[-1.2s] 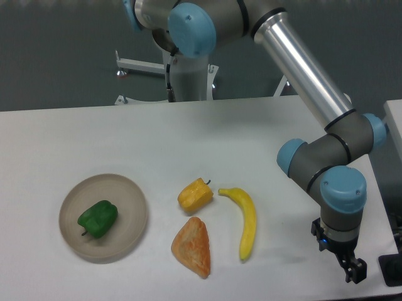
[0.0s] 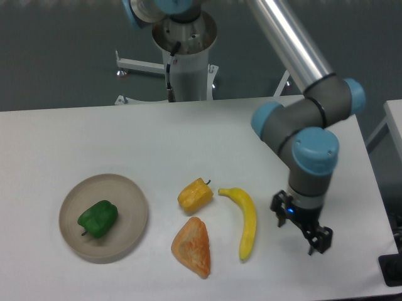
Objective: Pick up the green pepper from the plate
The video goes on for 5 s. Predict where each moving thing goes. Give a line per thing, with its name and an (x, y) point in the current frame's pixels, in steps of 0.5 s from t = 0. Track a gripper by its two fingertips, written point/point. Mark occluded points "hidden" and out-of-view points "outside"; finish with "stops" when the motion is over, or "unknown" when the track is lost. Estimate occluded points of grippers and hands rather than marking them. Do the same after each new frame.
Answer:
green pepper: (98, 219) (98, 219) (98, 219) (98, 219) (98, 219) (98, 219) (98, 219) (98, 219) (95, 219) (102, 219) (177, 218)
gripper: (314, 252)/(285, 226) (253, 233)/(221, 214) (208, 219)/(175, 203) (171, 214)/(138, 199) (137, 210)/(106, 195) (123, 210)/(93, 195) (120, 213)/(90, 198) (117, 216)/(88, 200) (109, 215)/(95, 208) (110, 215)/(99, 207) (188, 212)/(177, 204)

